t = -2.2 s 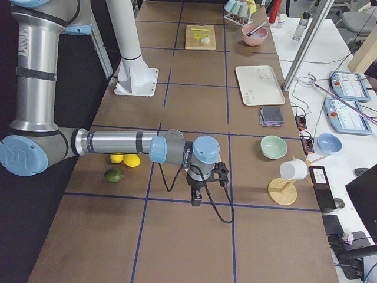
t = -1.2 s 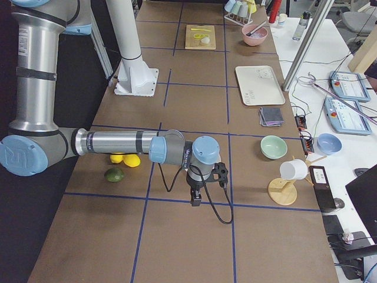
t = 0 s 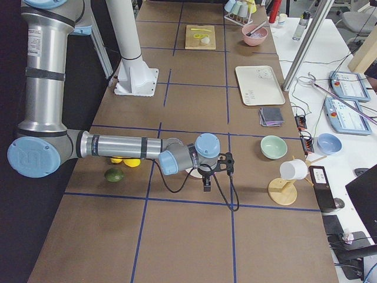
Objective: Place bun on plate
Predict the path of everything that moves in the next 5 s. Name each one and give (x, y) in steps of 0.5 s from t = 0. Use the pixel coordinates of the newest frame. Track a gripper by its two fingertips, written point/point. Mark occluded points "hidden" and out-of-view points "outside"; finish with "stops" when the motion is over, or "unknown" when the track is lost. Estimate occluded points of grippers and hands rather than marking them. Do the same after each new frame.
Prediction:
round cream plate: (202, 162) (202, 162) (202, 162) (203, 159) (204, 156) (206, 140) (208, 113) (211, 86) (207, 82) stops
robot's right gripper: (205, 169)/(206, 188) (208, 163)/(207, 180) (206, 164)/(204, 181) (203, 168)/(201, 183) (202, 173)/(201, 178) (209, 150)/(209, 151) (217, 111)/(217, 111) (208, 92)/(208, 93) (201, 92)/(201, 92) (201, 92)/(200, 94) (208, 84)/(203, 94)

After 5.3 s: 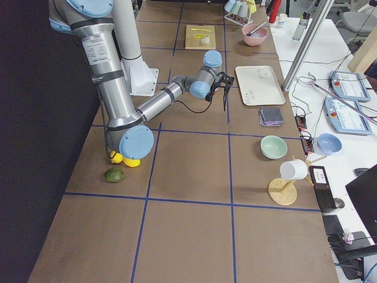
small white bun: (205, 40) (205, 40) (205, 40) (205, 40) (205, 40) (205, 40) (206, 40) (207, 41) (208, 41) (197, 59) (197, 70)
robot's left gripper: (209, 4)/(207, 8) (206, 20)/(202, 24) (209, 33)/(204, 37) (209, 37)/(205, 42) (207, 38)/(204, 43) (206, 39)/(202, 44) (205, 41)/(202, 45) (204, 42)/(203, 45) (206, 43)/(205, 45) (196, 62)/(195, 63) (193, 77)/(193, 79)
robot's right gripper: (217, 89)/(211, 102) (218, 123)/(214, 139) (209, 148)/(208, 166) (206, 157)/(209, 175) stops

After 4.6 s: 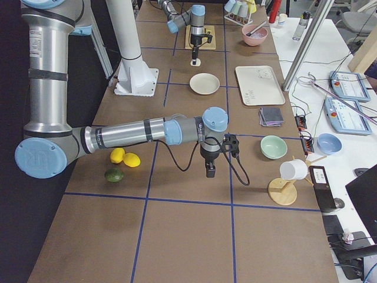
small white bun: (196, 62) (198, 71) (200, 80) (201, 83) stops
robot's left gripper: (194, 65)/(193, 66) (194, 78)/(193, 80) (199, 82)/(198, 84) (201, 83)/(200, 86) (202, 85)/(201, 88) (202, 85)/(201, 88) (203, 81)/(203, 87) (207, 60)/(205, 67) (206, 33)/(203, 38) (208, 12)/(203, 17) (209, 1)/(207, 4)

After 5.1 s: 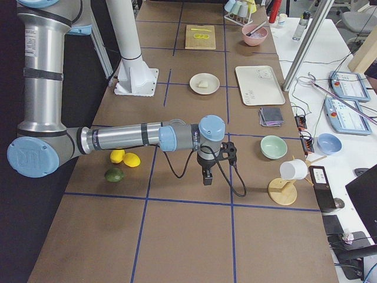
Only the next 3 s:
robot's right gripper: (203, 164)/(206, 183) (199, 175)/(202, 195) (199, 177)/(202, 197) stops

